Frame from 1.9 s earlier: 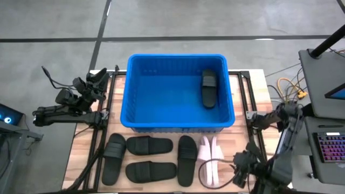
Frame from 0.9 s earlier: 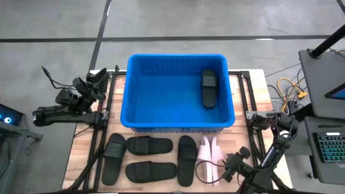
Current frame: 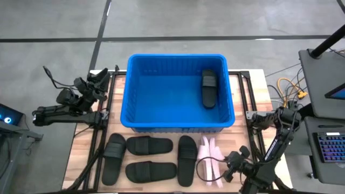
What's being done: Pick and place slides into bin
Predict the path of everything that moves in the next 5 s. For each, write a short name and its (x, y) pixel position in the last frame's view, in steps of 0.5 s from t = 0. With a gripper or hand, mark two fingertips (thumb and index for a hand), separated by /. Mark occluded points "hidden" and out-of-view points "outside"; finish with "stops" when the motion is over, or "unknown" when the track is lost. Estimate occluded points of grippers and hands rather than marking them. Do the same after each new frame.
pink slide sandal: (217, 161) (223, 158) (219, 121) (210, 104) (200, 86) (193, 83) (191, 87) (192, 88) stops
robot's right gripper: (223, 158)/(223, 158) (227, 151)/(227, 151) (225, 116)/(225, 116) (222, 70)/(223, 69) (207, 68)/(207, 68) (196, 76)/(196, 76) (194, 81)/(194, 81) (194, 81)/(195, 81) (198, 81)/(198, 81) (195, 83)/(197, 80) (188, 85)/(191, 79)

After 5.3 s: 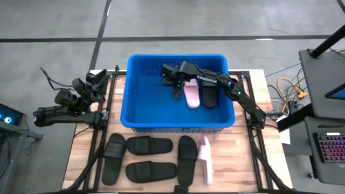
robot's right gripper: (175, 90)/(176, 85) (180, 86)/(180, 86) (185, 88)/(185, 88) (180, 87)/(180, 87) (188, 81)/(188, 81) (180, 80)/(180, 80) (166, 72)/(166, 72) (171, 98)/(171, 96) (181, 142)/(181, 130) (193, 165)/(191, 155) (196, 165)/(194, 157)

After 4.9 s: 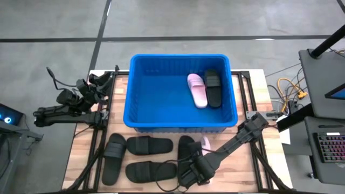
pink slide sandal: (206, 159) (206, 159) (210, 160) (213, 161) (208, 165) (200, 154) (196, 122) (196, 104) (197, 85) (197, 79) (197, 81)
robot's right gripper: (197, 165)/(195, 157) (198, 163)/(196, 155) (203, 156)/(200, 149) (205, 152)/(204, 150) (206, 155)/(206, 155) (198, 141)/(198, 140) (193, 105)/(193, 105) (192, 76)/(192, 76) (190, 67)/(190, 67) (193, 71)/(193, 71) (190, 72)/(190, 72)

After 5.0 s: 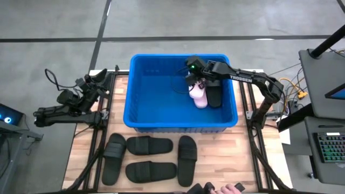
human hand: (210, 193)/(212, 190) (208, 193)/(211, 187) (213, 193)/(216, 185) (217, 193)/(219, 185) outside outside outside outside outside outside outside
robot's left gripper: (106, 69)/(110, 73) (106, 69)/(110, 73) (106, 69)/(110, 73) (106, 69)/(110, 73) (106, 69)/(110, 73) (109, 71)/(112, 76) (112, 75)/(113, 80) (116, 79)/(116, 85) (119, 83)/(119, 89) stops
robot's right gripper: (190, 72)/(190, 72) (191, 76)/(191, 76) (194, 78)/(194, 78) (199, 79)/(197, 76) (201, 80)/(201, 74) (192, 74)/(194, 68) (181, 90)/(183, 84) (187, 132)/(189, 126) (182, 161)/(183, 154) (190, 160)/(190, 153) (190, 154)/(190, 152)

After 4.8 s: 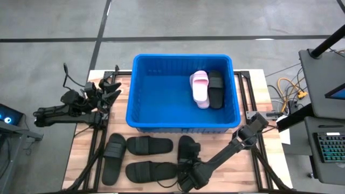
black slide sandal: (187, 161) (187, 167) (183, 135) (180, 101) (180, 87) (181, 89) (182, 90) stops
robot's left gripper: (120, 84)/(120, 90) (120, 84)/(120, 90) (120, 83)/(119, 90) (113, 78)/(112, 84) (111, 76)/(111, 82) stops
robot's right gripper: (189, 156)/(189, 151) (190, 153)/(190, 153) (185, 126)/(185, 125) (184, 84)/(184, 83) (182, 71)/(182, 71) (181, 78)/(181, 78) (184, 80)/(184, 80) (185, 80)/(185, 80) (184, 82)/(184, 78) (184, 84)/(184, 78) (171, 79)/(172, 74)

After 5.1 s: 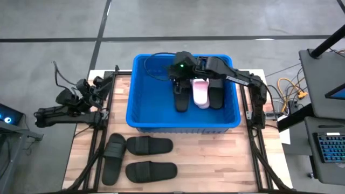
black slide sandal: (149, 145) (149, 145) (149, 145) (149, 145) (149, 145) (149, 145) (149, 145) (146, 147) (145, 147) (150, 148) (156, 150)
robot's left gripper: (112, 78)/(111, 83) (131, 90)/(127, 95) (152, 115)/(151, 118) (153, 139)/(155, 142) (149, 144)/(153, 146) (148, 150)/(152, 152) (147, 153)/(151, 153) (142, 153)/(147, 153) (138, 151)/(142, 151) (145, 146)/(145, 146) (155, 146)/(155, 146)
robot's right gripper: (169, 77)/(170, 72) (182, 71)/(182, 66) (205, 64)/(206, 61) (210, 61)/(211, 58) stops

